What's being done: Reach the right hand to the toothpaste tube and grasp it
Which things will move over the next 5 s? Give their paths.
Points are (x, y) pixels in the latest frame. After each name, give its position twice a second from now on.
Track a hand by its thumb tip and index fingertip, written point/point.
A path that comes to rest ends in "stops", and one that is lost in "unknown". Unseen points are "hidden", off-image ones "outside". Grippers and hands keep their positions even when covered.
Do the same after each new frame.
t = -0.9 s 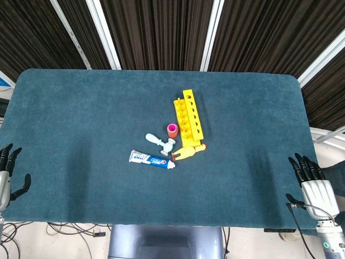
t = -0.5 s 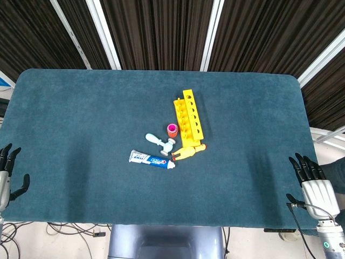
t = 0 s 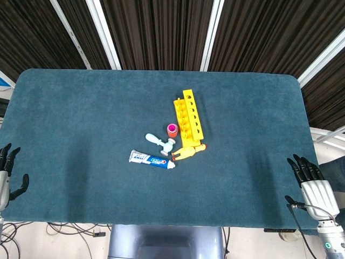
left robot hand: (26, 174)/(20, 148) (25, 173)/(20, 146) (24, 172)/(20, 146) (23, 172)/(19, 145) (22, 171)/(17, 145) (20, 170)/(15, 145) (19, 170)/(14, 144) (18, 169)/(11, 144) (17, 169)/(10, 144) (15, 169)/(8, 144) (14, 168)/(6, 144)
right robot hand: (286, 196)/(287, 159) (268, 191)/(264, 153) (240, 186)/(230, 146) (203, 181)/(189, 145) (178, 184)/(167, 153) (168, 179)/(162, 152) (162, 176)/(156, 152) (157, 173)/(153, 154) stops

